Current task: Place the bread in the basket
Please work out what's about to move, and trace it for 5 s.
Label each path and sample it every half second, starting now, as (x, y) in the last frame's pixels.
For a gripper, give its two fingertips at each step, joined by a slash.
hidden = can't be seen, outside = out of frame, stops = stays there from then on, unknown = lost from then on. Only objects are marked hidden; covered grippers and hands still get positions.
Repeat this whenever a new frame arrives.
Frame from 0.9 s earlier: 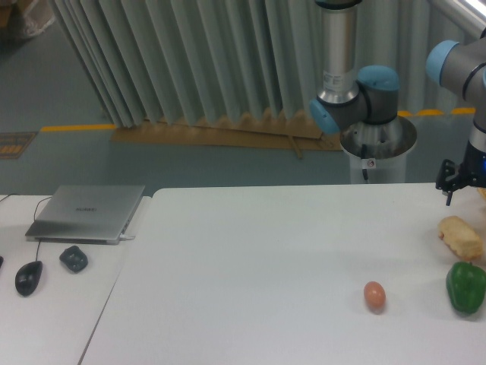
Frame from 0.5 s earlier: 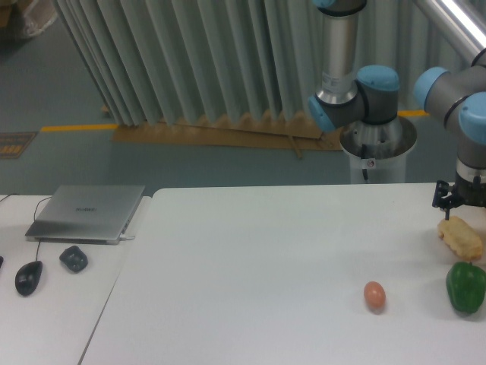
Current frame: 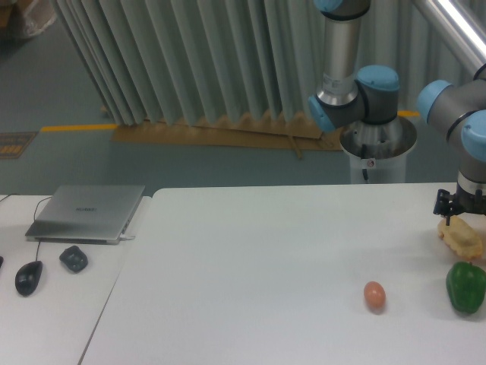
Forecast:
piece of bread: (461, 237) (461, 237) (461, 237) (461, 237) (462, 238) (463, 239) (464, 240) (462, 242) (454, 238) (448, 222) (480, 202)
gripper: outside/(452, 222) (475, 233)/(431, 227) (484, 232)/(441, 228) outside/(454, 226) outside/(448, 229) (484, 239)/(441, 235) outside/(443, 235) (474, 241)/(453, 239) (468, 239)/(448, 237) (453, 222)/(433, 217) outside/(466, 196)

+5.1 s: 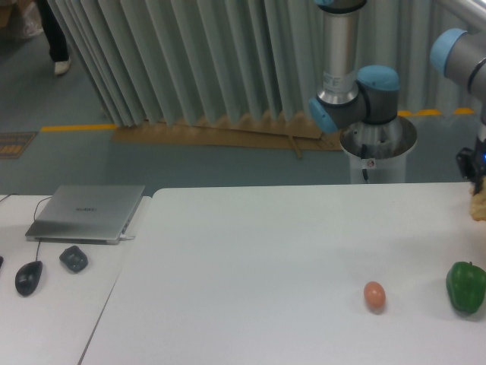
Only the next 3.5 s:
gripper: outside/(472, 195) outside outside outside outside outside outside/(484, 219) (450, 233)/(414, 210)

